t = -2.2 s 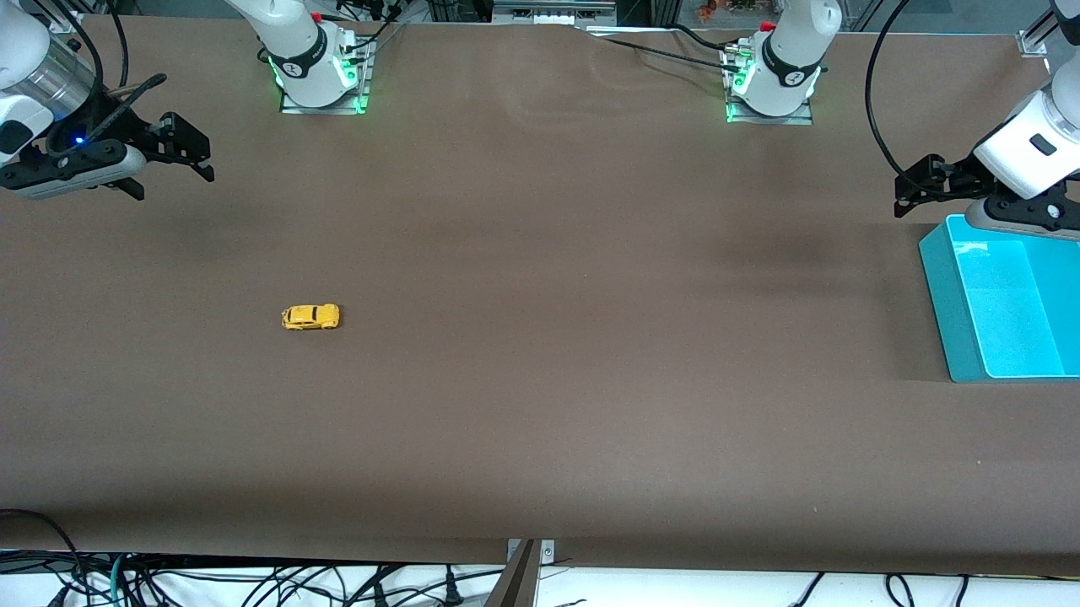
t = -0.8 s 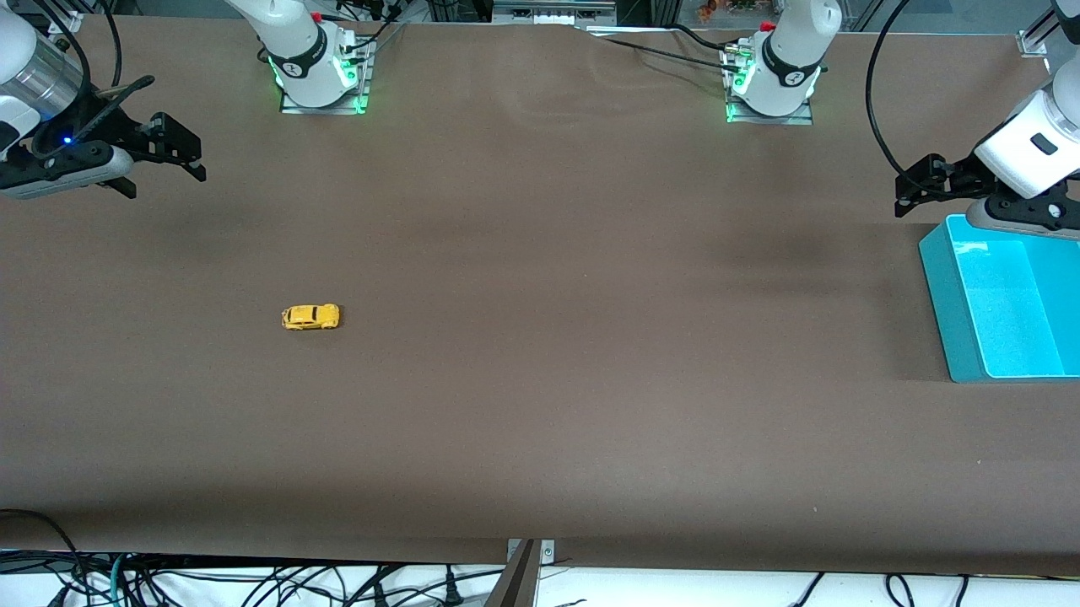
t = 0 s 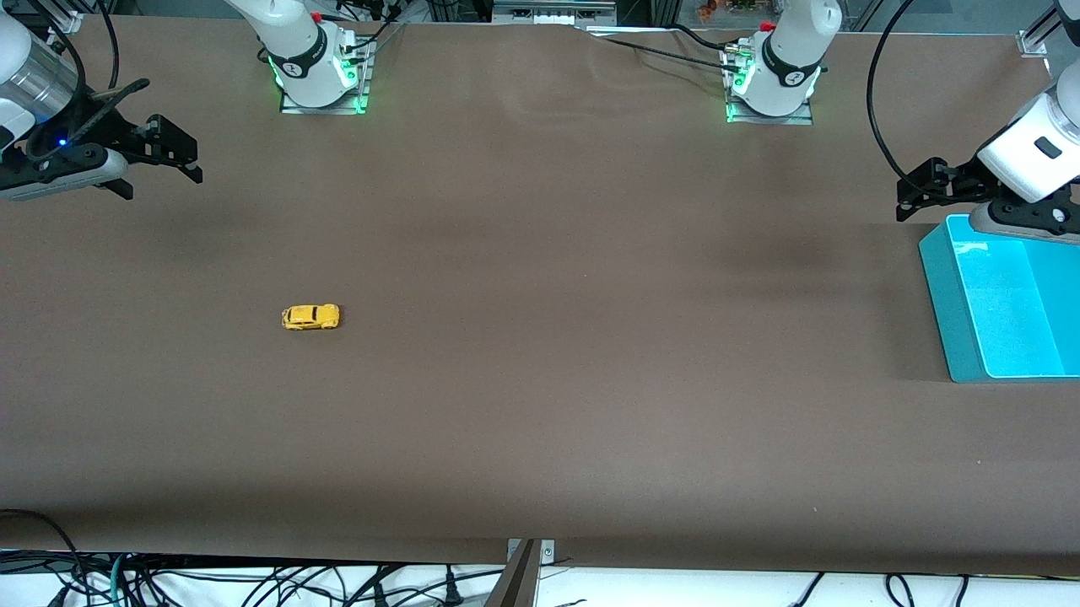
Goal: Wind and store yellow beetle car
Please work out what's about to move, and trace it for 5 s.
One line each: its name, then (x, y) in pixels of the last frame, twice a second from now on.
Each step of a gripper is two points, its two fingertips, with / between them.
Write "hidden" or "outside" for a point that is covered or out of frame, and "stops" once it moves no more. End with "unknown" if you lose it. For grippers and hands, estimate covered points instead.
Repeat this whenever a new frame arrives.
robot's right gripper: (133, 194)/(197, 178) (130, 195)/(194, 180) (135, 198)/(198, 183) (178, 235)/(229, 204) (245, 289)/(277, 247) (280, 319)/(295, 275) (288, 335)/(297, 294) (298, 331)/(304, 303) (301, 329)/(305, 309) (298, 329)/(301, 309) (281, 330)/(283, 310)

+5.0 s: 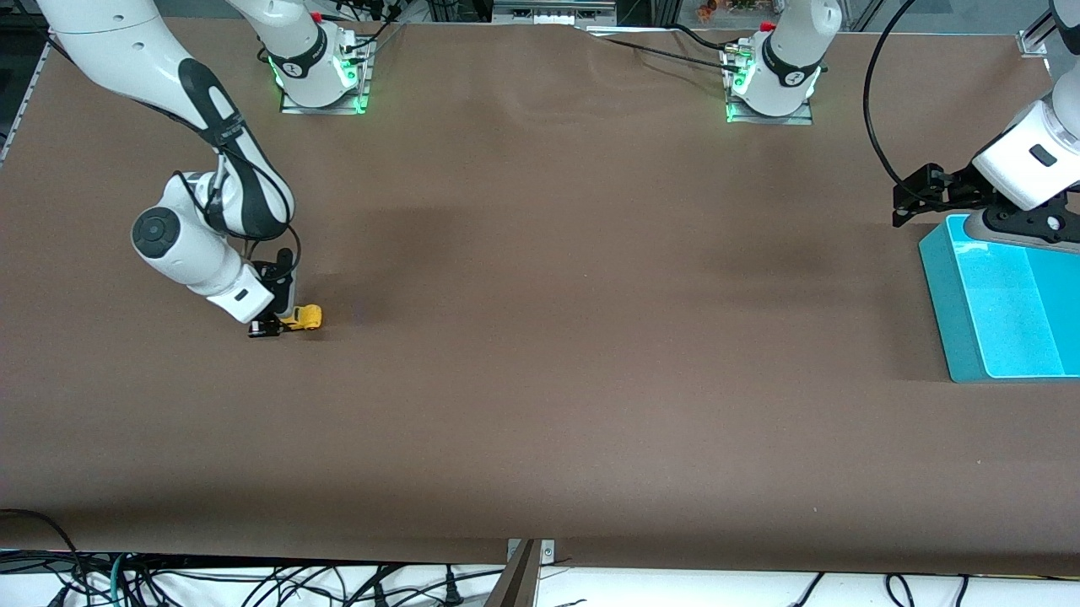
yellow toy beetle car: (294, 317) (265, 317) (243, 316) (240, 313) (302, 303) (451, 282) (627, 259) (720, 244) (754, 239) stops
robot's left gripper: (898, 220)/(968, 231) (899, 220)/(968, 231) (899, 220)/(968, 231) (903, 221)/(973, 231) (910, 225)/(979, 234) (910, 225)/(980, 234) (911, 225)/(980, 234) (908, 218)/(975, 227) (895, 190)/(956, 211) (859, 191)/(911, 220) (807, 202)/(843, 239)
robot's right gripper: (283, 330)/(285, 310) (255, 330)/(257, 311) (226, 328)/(228, 309) (222, 328)/(224, 308) (221, 346)/(227, 304) (201, 352)/(215, 303) (143, 297)/(183, 246) (105, 237)/(168, 198) (108, 199)/(179, 186) (108, 181)/(178, 178) (106, 180)/(177, 178)

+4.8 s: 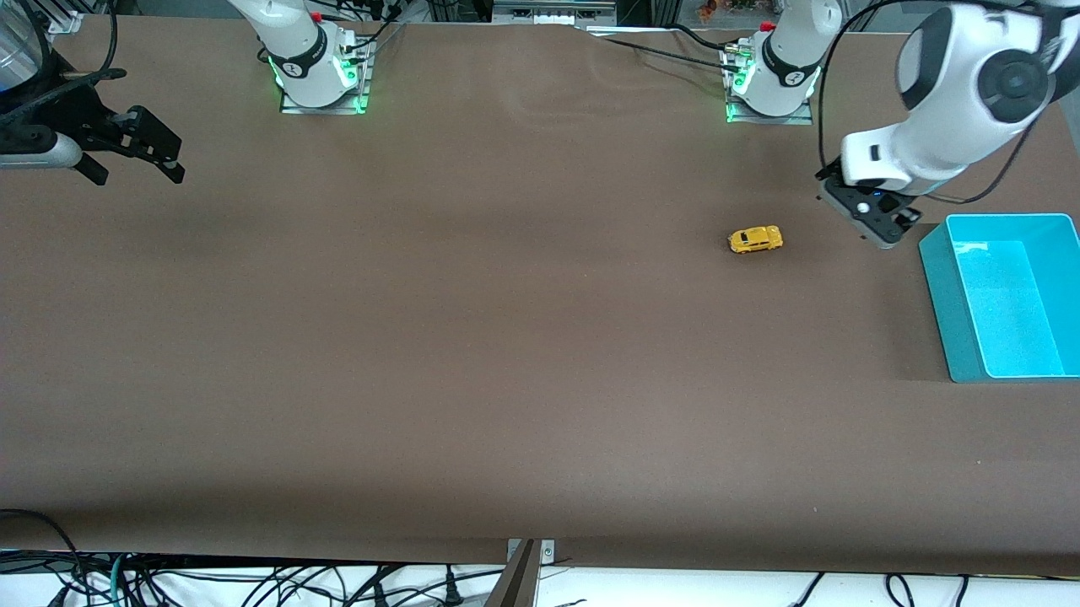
yellow toy beetle car: (756, 239) (756, 239) (756, 239) (756, 239) (755, 239) (758, 242) (769, 249) (851, 260) (982, 262) (1002, 284) (1002, 291)
robot's left gripper: (823, 196)/(864, 232) (790, 208)/(816, 246) (758, 222)/(778, 259) (749, 220)/(763, 258) (750, 218)/(762, 253) (750, 227)/(757, 246) (766, 236)/(772, 255) (853, 244)/(861, 267) (988, 249)/(993, 273) (1011, 274)/(1016, 295) (995, 288)/(1000, 308)

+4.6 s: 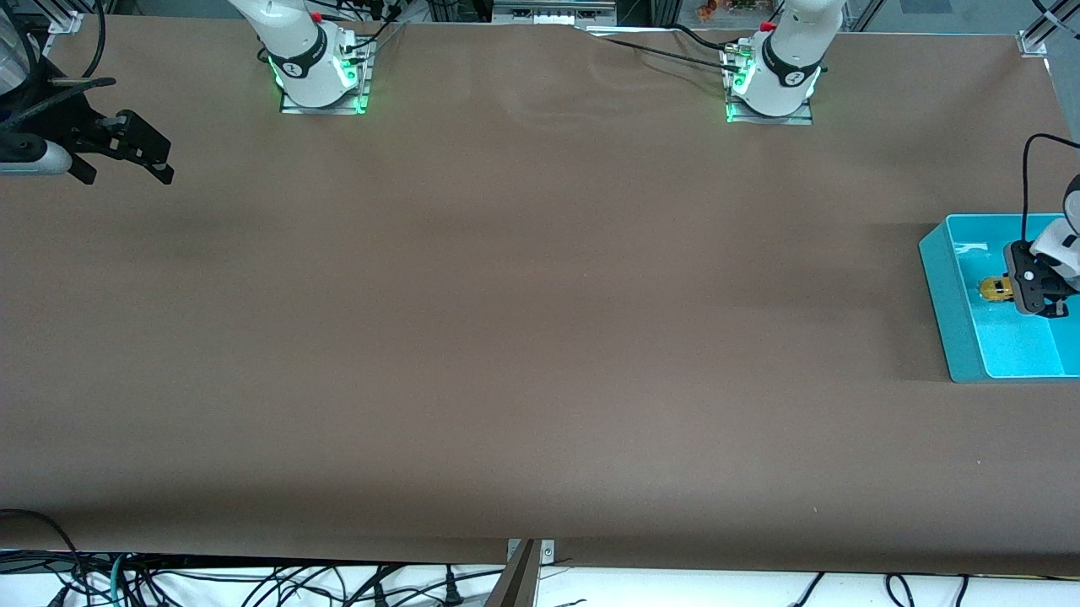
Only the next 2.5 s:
robot's left gripper: (1006, 279)/(1011, 300) (995, 287)/(1000, 308) (1005, 267)/(1019, 310) (1030, 244)/(1054, 290) (998, 243)/(1041, 287) (926, 232)/(985, 260)

